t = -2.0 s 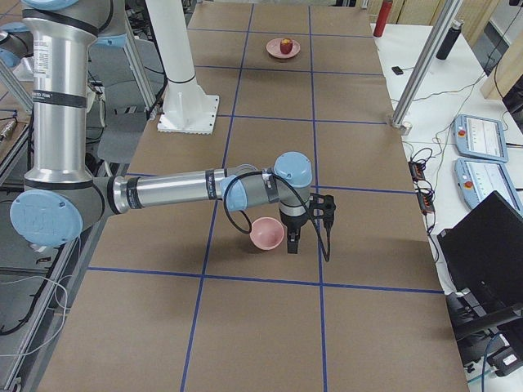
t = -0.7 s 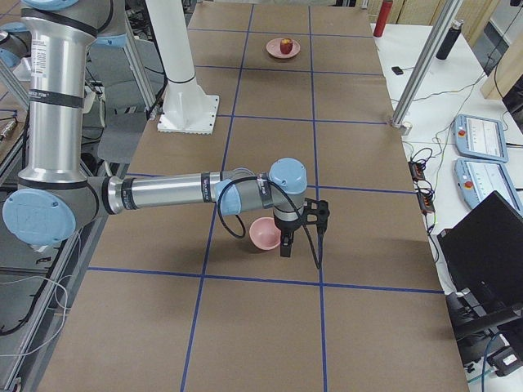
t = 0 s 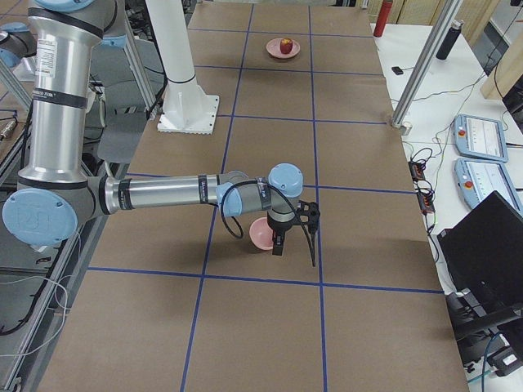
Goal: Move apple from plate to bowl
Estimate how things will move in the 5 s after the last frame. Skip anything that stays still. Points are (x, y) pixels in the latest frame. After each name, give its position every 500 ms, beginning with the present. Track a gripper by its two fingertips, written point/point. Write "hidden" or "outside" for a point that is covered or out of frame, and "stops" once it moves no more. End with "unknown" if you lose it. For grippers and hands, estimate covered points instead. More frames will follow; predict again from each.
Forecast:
pink bowl: (266, 234) (266, 234) (266, 234) (266, 234) (267, 229) (269, 221) (281, 189) (298, 142) (307, 123) (312, 115) (314, 112)
robot's right gripper: (279, 226)/(277, 251) (275, 227)/(275, 251) (269, 230)/(268, 253) (266, 238)/(265, 261) (265, 246)/(264, 259) (267, 239)/(267, 240) (275, 209)/(275, 210) (293, 156)/(293, 157) (303, 118)/(303, 119) (311, 120)/(311, 121) (308, 120)/(307, 120)

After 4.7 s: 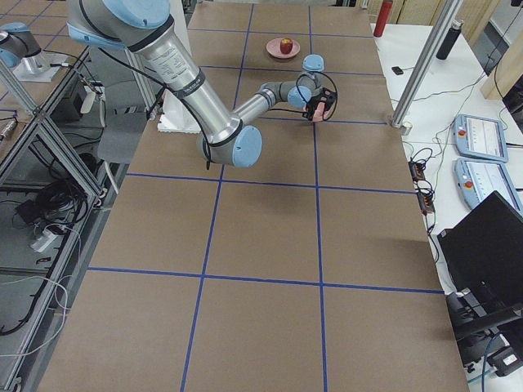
robot's left gripper: outside outside outside outside (286, 6)/(286, 13) (285, 23)/(283, 31) (289, 30)/(286, 38) (288, 32)/(286, 40) (287, 35)/(285, 43) (287, 37)/(285, 45) (286, 40)/(284, 48)
robot's right gripper: (310, 119)/(310, 120) (307, 120)/(307, 121) (308, 117)/(304, 123) (312, 107)/(303, 120) (311, 118)/(301, 135) (295, 158)/(288, 178) (285, 179)/(281, 201) (281, 185)/(276, 207) (277, 189)/(274, 211) stops

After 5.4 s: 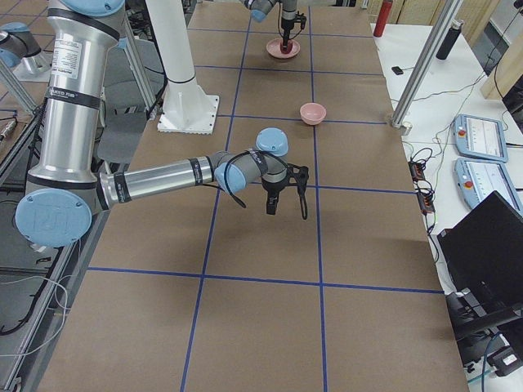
red apple: (286, 46) (289, 44) (292, 41) (297, 47) (305, 68) (314, 90) (314, 99) (313, 107) (312, 113) stops
robot's left gripper: (286, 40)/(284, 49) (285, 41)/(283, 48) (289, 31)/(289, 37) (293, 43)/(294, 49) (303, 66)/(305, 74) (312, 86)/(315, 95) (312, 100)/(315, 110) (309, 105)/(311, 115) (309, 107)/(312, 117) (310, 105)/(312, 116) (310, 102)/(314, 113)
robot's right gripper: (277, 190)/(273, 212) (277, 189)/(274, 211) (278, 190)/(275, 212) (278, 201)/(275, 224) (278, 219)/(277, 243) (277, 227)/(280, 252) stops

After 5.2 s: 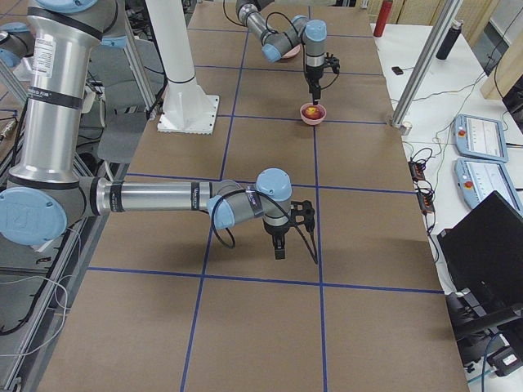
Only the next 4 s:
robot's left gripper: (311, 92)/(314, 103) (307, 58)/(308, 68) (303, 20)/(301, 28) (292, 2)/(288, 10) outside/(285, 5) outside/(288, 1) outside outside outside
robot's right gripper: (277, 229)/(280, 254) (278, 230)/(281, 255) (285, 224)/(288, 249) (287, 220)/(290, 246) (296, 216)/(299, 243) (295, 213)/(297, 238) (289, 225)/(289, 251) (287, 225)/(286, 251) (281, 225)/(280, 252)

